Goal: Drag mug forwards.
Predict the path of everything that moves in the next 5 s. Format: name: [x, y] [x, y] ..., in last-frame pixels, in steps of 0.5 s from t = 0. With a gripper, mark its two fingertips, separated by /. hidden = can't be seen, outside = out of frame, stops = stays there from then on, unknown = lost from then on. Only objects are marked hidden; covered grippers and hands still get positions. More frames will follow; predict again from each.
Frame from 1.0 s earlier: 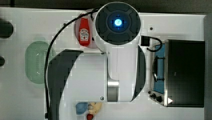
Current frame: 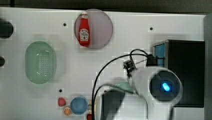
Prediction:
green mug: [124, 90] hidden hidden hidden hidden [123, 68] [124, 57] [127, 48] [128, 43] hidden hidden
gripper: [135, 86]/[128, 68] [126, 90]/[125, 75] [124, 87]/[125, 75] [125, 82]/[126, 78] [123, 74]/[123, 69] [123, 58]/[124, 54] [127, 48]/[127, 44] [128, 39]/[128, 35] [128, 33]/[128, 27] [126, 38]/[126, 24] [121, 41]/[121, 25]

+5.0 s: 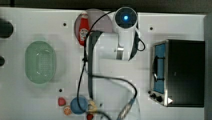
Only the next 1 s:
gripper: [121, 42]/[120, 26] [115, 50]/[109, 34] [117, 73]/[108, 55]

